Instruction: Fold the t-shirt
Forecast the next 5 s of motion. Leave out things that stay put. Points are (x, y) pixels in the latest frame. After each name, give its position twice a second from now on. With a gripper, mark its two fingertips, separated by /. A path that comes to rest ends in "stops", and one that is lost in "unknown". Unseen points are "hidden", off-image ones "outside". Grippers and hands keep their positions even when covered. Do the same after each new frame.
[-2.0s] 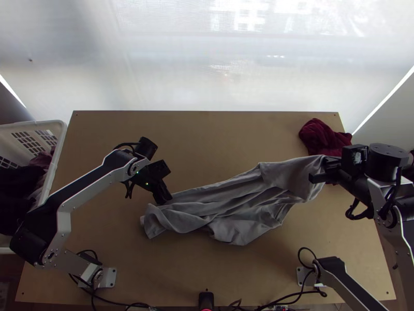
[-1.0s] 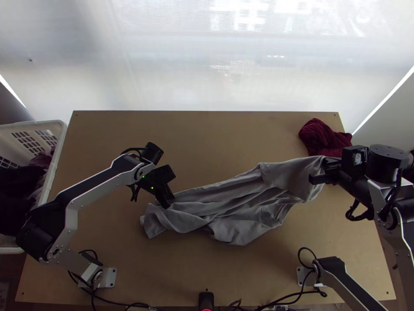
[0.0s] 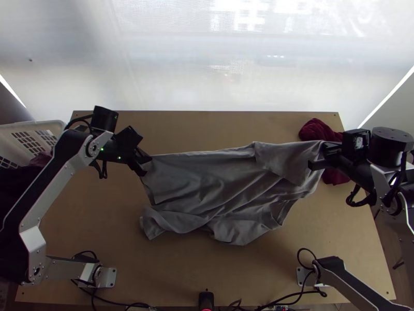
grey t-shirt: (230, 188) (215, 165) (213, 127) (211, 108) (200, 137) (202, 182) (212, 203) (215, 205) (216, 205) (212, 193) (206, 179)
robot's left gripper: (150, 160)/(150, 160) (122, 114)/(122, 114) (90, 75)/(90, 75) (46, 58)/(46, 58) outside outside outside outside outside (63, 156)/(63, 156) (95, 125)/(95, 125)
robot's right gripper: (319, 141)/(319, 141) (321, 114)/(321, 114) (338, 71)/(338, 71) (371, 55)/(371, 55) (403, 82)/(403, 82) outside outside outside outside (360, 140)/(360, 140) (312, 120)/(312, 120)

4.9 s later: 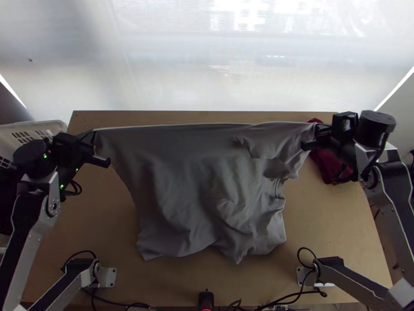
grey t-shirt: (206, 183) (207, 167) (208, 164) (209, 160) (209, 161) (209, 165) (210, 171) (210, 176) stops
robot's left gripper: (91, 131)/(91, 131) (103, 105)/(103, 105) (122, 105)/(122, 105) (129, 104)/(129, 104) (133, 108)/(133, 108) (135, 116)/(135, 116) (142, 133)/(142, 133) (145, 147)/(145, 147) (147, 158)/(147, 158) (144, 159)/(154, 168) (140, 160)/(154, 173)
robot's right gripper: (318, 124)/(318, 124) (308, 107)/(308, 107) (297, 105)/(297, 105) (288, 96)/(288, 96) (285, 100)/(285, 100) (284, 104)/(284, 104) (284, 118)/(284, 118) (287, 128)/(287, 128) (282, 141)/(283, 141) (279, 149)/(284, 147) (273, 159)/(291, 152)

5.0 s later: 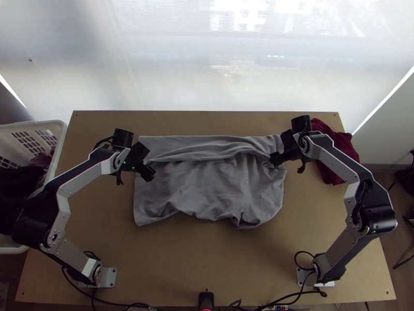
robot's left gripper: (140, 160)/(154, 173) (133, 154)/(147, 165) (138, 177)/(149, 193) (144, 195)/(151, 217) (150, 215)/(153, 238) (143, 209)/(147, 229) (142, 205)/(147, 224) (142, 206)/(146, 220) (145, 213)/(145, 213) (139, 210)/(139, 210) (130, 211)/(130, 211)
robot's right gripper: (273, 159)/(291, 152) (278, 160)/(298, 152) (271, 184)/(291, 172) (267, 218)/(282, 200) (264, 229)/(278, 210) (261, 228)/(275, 209) (252, 231)/(265, 212) (249, 230)/(257, 216) (252, 223)/(252, 222) (259, 222)/(259, 222) (267, 223)/(267, 223)

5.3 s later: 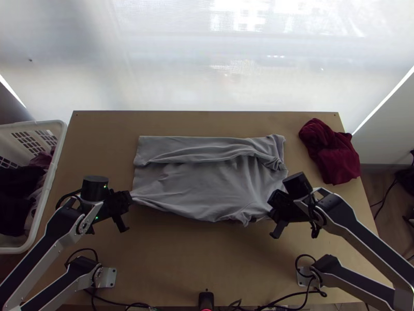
grey t-shirt: (210, 177) (211, 170) (212, 165) (212, 163) stops
robot's left gripper: (131, 202)/(131, 202) (131, 167)/(131, 167) (131, 156)/(131, 156) (137, 161)/(137, 161) (137, 157)/(137, 157) (137, 149)/(137, 149) (144, 150)/(144, 150) (135, 148)/(138, 152) (127, 142)/(140, 157) (120, 132)/(136, 145) (120, 144)/(135, 154)
robot's right gripper: (267, 216)/(268, 215) (266, 191)/(266, 190) (266, 172)/(266, 172) (263, 157)/(263, 157) (261, 145)/(261, 145) (263, 144)/(263, 144) (262, 148)/(262, 148) (261, 148)/(263, 146) (257, 149)/(271, 140) (257, 135)/(274, 126) (248, 137)/(264, 128)

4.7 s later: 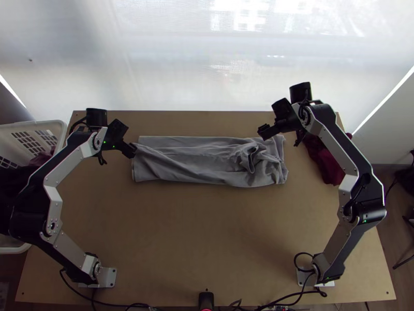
robot's left gripper: (120, 135)/(135, 148) (121, 149)/(136, 158) (123, 154)/(137, 160) (129, 156)/(142, 160) (128, 159)/(140, 161) (127, 164)/(139, 164) (131, 165)/(142, 164) (136, 164)/(146, 162) (135, 164)/(145, 162) (140, 165)/(147, 163) (144, 162)/(144, 162)
robot's right gripper: (256, 132)/(274, 123) (243, 142)/(257, 134) (236, 149)/(236, 149) (233, 161)/(233, 161) (239, 163)/(239, 163) (239, 163)/(239, 163) (238, 162)/(238, 162) (237, 161)/(237, 161) (238, 158)/(238, 158) stops

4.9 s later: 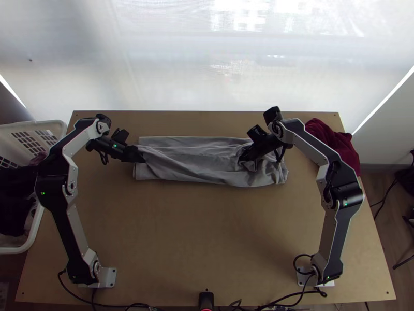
grey t-shirt: (211, 161) (212, 160) (219, 160) (227, 159) (234, 160) (238, 160) (243, 161) (248, 161) stops
robot's left gripper: (144, 163)/(144, 162) (145, 155)/(146, 155) (157, 148)/(157, 148) (186, 146)/(186, 146) (209, 150)/(209, 150) (224, 151)/(224, 151) (249, 151)/(249, 152) (268, 162)/(268, 163) (274, 166)/(275, 168) (273, 159)/(280, 175) (265, 135)/(274, 151)
robot's right gripper: (239, 158)/(239, 158) (242, 161)/(242, 161) (244, 161)/(244, 161) (244, 161)/(244, 161) (246, 153)/(246, 153) (258, 146)/(258, 146) (270, 154)/(270, 154) (283, 159)/(283, 159) (288, 164)/(288, 164) stops

